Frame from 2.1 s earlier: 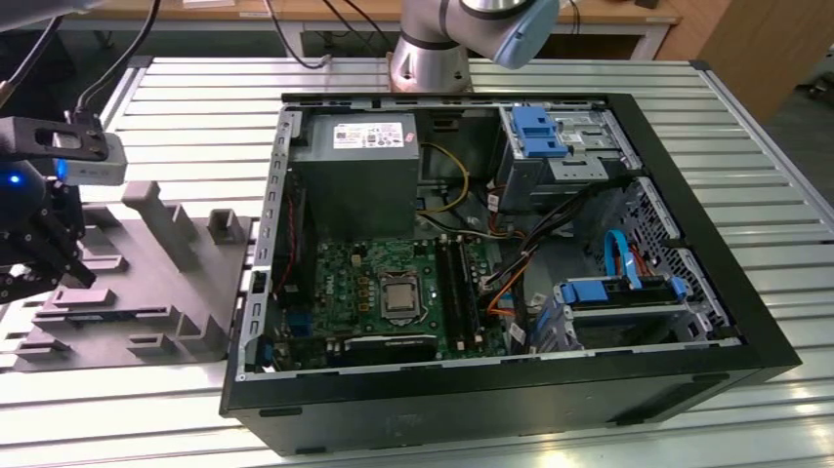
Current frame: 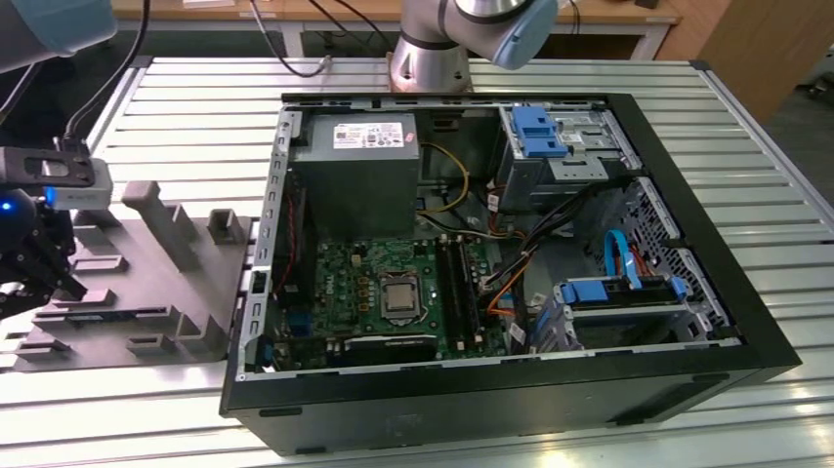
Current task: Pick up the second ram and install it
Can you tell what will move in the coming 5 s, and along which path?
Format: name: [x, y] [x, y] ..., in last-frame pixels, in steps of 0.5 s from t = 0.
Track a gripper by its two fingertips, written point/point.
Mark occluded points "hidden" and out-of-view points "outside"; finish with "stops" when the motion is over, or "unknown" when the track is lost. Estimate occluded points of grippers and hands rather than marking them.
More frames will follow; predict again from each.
gripper: [84, 306]/[84, 306] [89, 309]/[88, 310] [92, 312]/[92, 313] [93, 313]/[93, 314] [94, 314]/[94, 314] [95, 315]/[95, 316] [96, 317]/[96, 318] [96, 317]/[96, 318] [96, 316]/[95, 319] [100, 307]/[92, 329] [102, 305]/[92, 332]

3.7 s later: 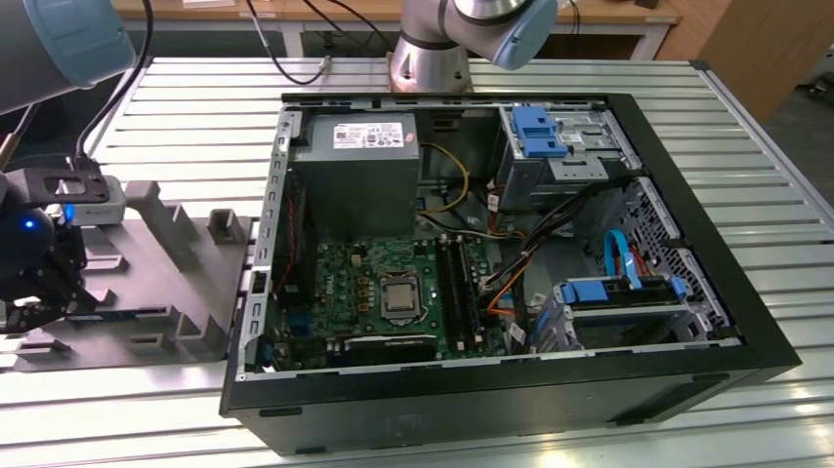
gripper: [96, 317]/[96, 318] [98, 311]/[93, 324] [101, 304]/[90, 331] [103, 306]/[93, 333] [107, 309]/[97, 336] [108, 311]/[98, 338] [108, 311]/[99, 338] [107, 317]/[101, 332] stops

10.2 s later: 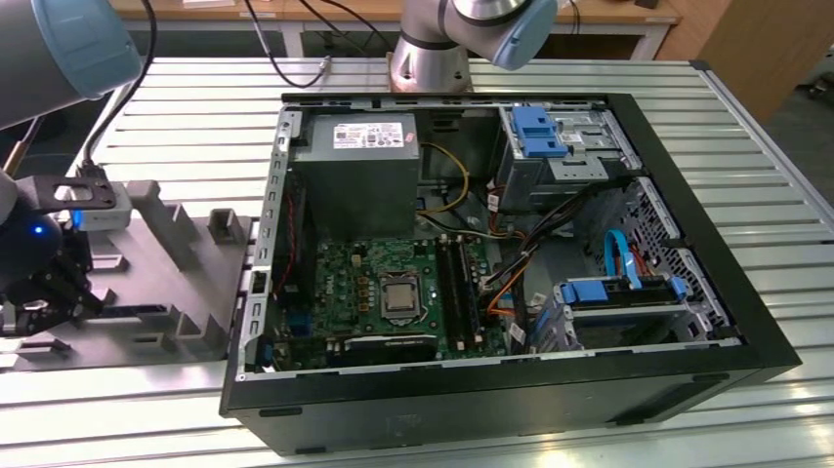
dark blue RAM stick: [100, 312] [99, 311] [98, 310] [96, 307] [93, 303] [90, 298] [87, 295] stops
gripper: [102, 319]/[101, 320] [101, 319]/[101, 320] [99, 318]/[99, 319] [96, 315]/[95, 316] [91, 311]/[91, 312] [86, 307]/[86, 308] [81, 302]/[80, 303] stops

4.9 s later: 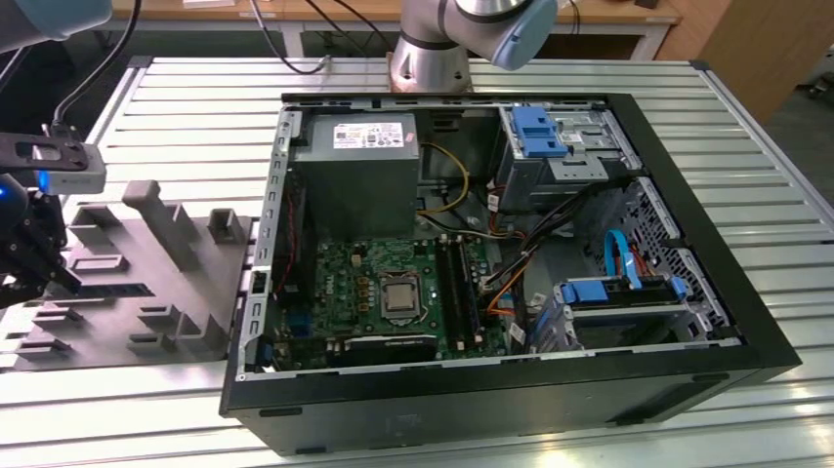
dark blue RAM stick: [83, 291] [83, 290] [81, 289] [79, 286] [76, 283] [71, 278] [66, 272] [60, 268] [53, 261] [47, 256] [42, 251]
gripper: [78, 300]/[78, 301] [78, 300]/[77, 301] [75, 298]/[75, 299] [72, 295]/[72, 297] [68, 292]/[67, 293] [62, 288]/[62, 289] [55, 282]/[55, 284] [49, 278]/[49, 279] [42, 272]/[41, 273] [35, 267]/[34, 268] [28, 261]/[27, 262]

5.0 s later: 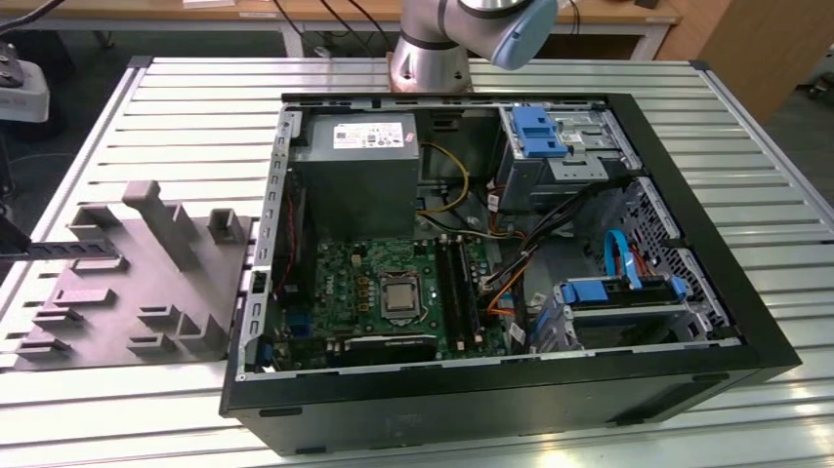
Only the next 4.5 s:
dark blue RAM stick: [42, 251] [35, 244] [29, 237] [22, 230] [14, 221] [7, 213] [1, 203] [0, 192] [0, 185] [0, 179]
gripper: [28, 261]/[27, 262] [20, 255]/[19, 256] [12, 249]/[12, 250] [4, 242]/[3, 243] outside outside outside outside outside outside

